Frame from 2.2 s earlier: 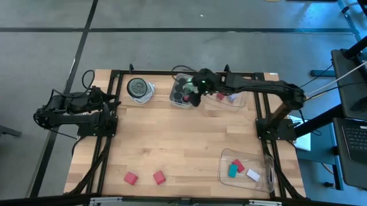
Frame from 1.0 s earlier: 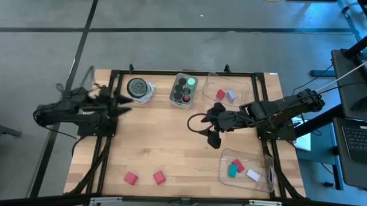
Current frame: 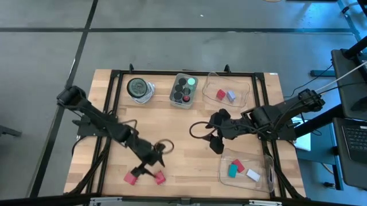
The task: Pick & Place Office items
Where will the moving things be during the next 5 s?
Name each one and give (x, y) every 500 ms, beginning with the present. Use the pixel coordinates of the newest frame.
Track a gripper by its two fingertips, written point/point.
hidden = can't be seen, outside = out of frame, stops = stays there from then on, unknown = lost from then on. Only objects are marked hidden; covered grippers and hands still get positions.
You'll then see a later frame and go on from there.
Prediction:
pink cube: (159, 177) (159, 177) (159, 177) hidden hidden (185, 144) (183, 114) (196, 103) (208, 93) (213, 90) (213, 90)
robot's left gripper: (164, 167)/(156, 177) (165, 182)/(155, 190) (165, 176)/(156, 183) (165, 174)/(159, 179) (174, 170)/(171, 174) (191, 143)/(191, 148) (188, 106)/(189, 111) (208, 87)/(209, 92) (216, 86)/(217, 90) stops
robot's right gripper: (203, 138)/(206, 128) (205, 144)/(208, 135) (206, 147)/(210, 138) (206, 147)/(210, 137) (206, 147)/(210, 137) (211, 145)/(214, 134) (213, 130)/(217, 120) (215, 122)/(219, 112) (216, 120)/(220, 109) stops

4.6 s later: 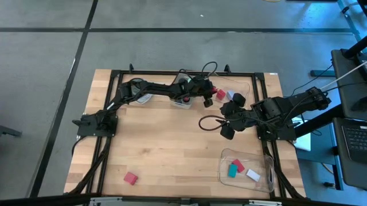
robot's left gripper: (215, 87)/(216, 91) (215, 87)/(217, 92) (215, 87)/(217, 92) (212, 92)/(214, 99) (172, 139)/(171, 147) (147, 168)/(145, 180) (136, 174)/(135, 186) (131, 177)/(129, 190) (129, 170)/(125, 182) (132, 172)/(127, 184) (132, 176)/(129, 184)

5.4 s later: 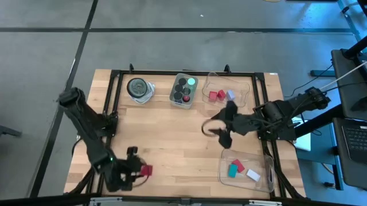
pink cube: (146, 170) (171, 152) (179, 149) (186, 148) (189, 146) (189, 148) (189, 149) (204, 131) hidden hidden hidden
robot's left gripper: (145, 167)/(144, 176) (170, 150)/(169, 159) (180, 146)/(177, 155) (189, 145)/(184, 153) (191, 143)/(186, 151) (190, 144)/(185, 152) (192, 142)/(185, 153) (186, 117)/(182, 130) (170, 99)/(170, 111) (163, 100)/(164, 112) (163, 100)/(164, 112)
robot's right gripper: (209, 129)/(212, 118) (197, 148)/(193, 137) (193, 147)/(189, 137) (191, 152)/(186, 141) (190, 153)/(186, 144) (189, 152)/(186, 146) (189, 152)/(186, 146) (200, 141)/(199, 135) (223, 107)/(225, 101) (235, 98)/(238, 94) (234, 97)/(238, 94)

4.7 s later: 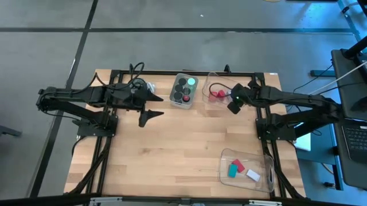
robot's left gripper: (163, 100)/(164, 112) (163, 100)/(164, 112) (163, 101)/(163, 113) (162, 101)/(163, 113) (162, 101)/(163, 113) (162, 101)/(163, 113) (151, 98)/(151, 110) (132, 87)/(135, 97) (127, 88)/(131, 97) stops
robot's right gripper: (235, 97)/(238, 94) (234, 95)/(238, 93) (232, 90)/(236, 89) (233, 90)/(237, 89) (231, 93)/(235, 91) (230, 93)/(236, 91) (226, 95)/(231, 92) (231, 93)/(235, 89) (232, 100)/(236, 96) (229, 102)/(233, 99) (226, 107)/(228, 103)

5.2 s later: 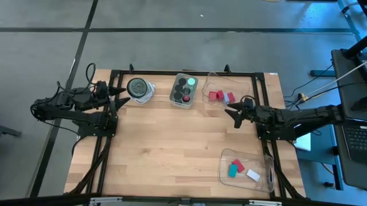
robot's left gripper: (127, 90)/(131, 98) (127, 90)/(131, 98) (127, 88)/(132, 97) (137, 96)/(140, 105) (141, 99)/(144, 107) (142, 98)/(145, 107) (142, 98)/(145, 107) (139, 93)/(144, 101) (136, 88)/(142, 95) stops
robot's right gripper: (225, 110)/(227, 105) (225, 112)/(227, 107) (227, 109)/(231, 105) (225, 115)/(227, 112) (225, 116)/(227, 112) (225, 116)/(227, 112) (225, 116)/(227, 112) (230, 108)/(231, 105) (233, 102)/(235, 99) stops

